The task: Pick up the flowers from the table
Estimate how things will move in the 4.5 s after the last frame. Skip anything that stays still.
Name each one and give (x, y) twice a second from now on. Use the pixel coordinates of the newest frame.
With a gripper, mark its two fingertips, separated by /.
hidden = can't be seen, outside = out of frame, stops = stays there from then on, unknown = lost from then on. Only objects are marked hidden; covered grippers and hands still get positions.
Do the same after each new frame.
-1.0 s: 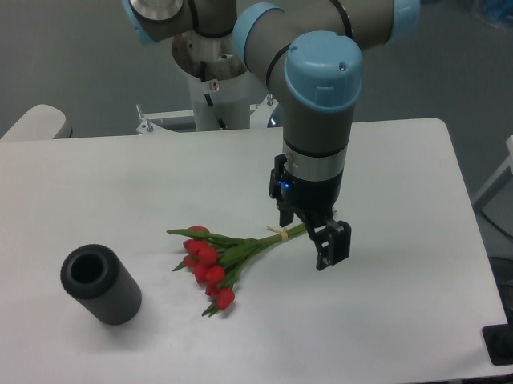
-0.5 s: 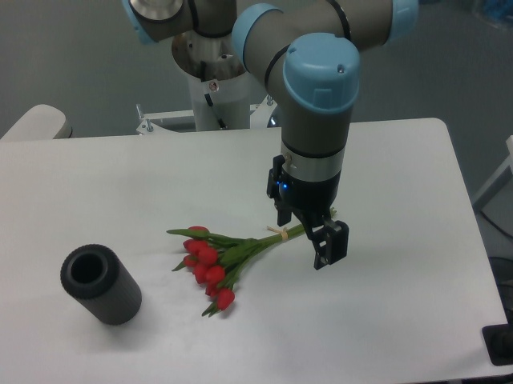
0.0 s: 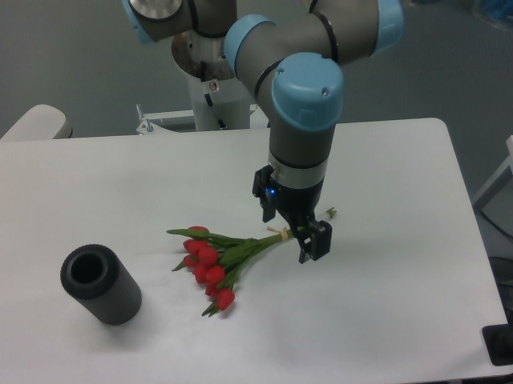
bouquet of red tulips: (234, 254) (234, 254) (234, 254) (234, 254) (234, 254) (234, 254) (236, 259) (236, 263) (233, 273) (201, 292)
gripper: (304, 259)/(271, 221) (279, 243)/(244, 211) (263, 248)/(232, 218) (258, 255)/(229, 226) (264, 263)/(235, 236) (264, 265)/(235, 238) (257, 262)/(242, 247) (256, 261)/(246, 251) (262, 268)/(252, 259) (227, 291)/(215, 279)

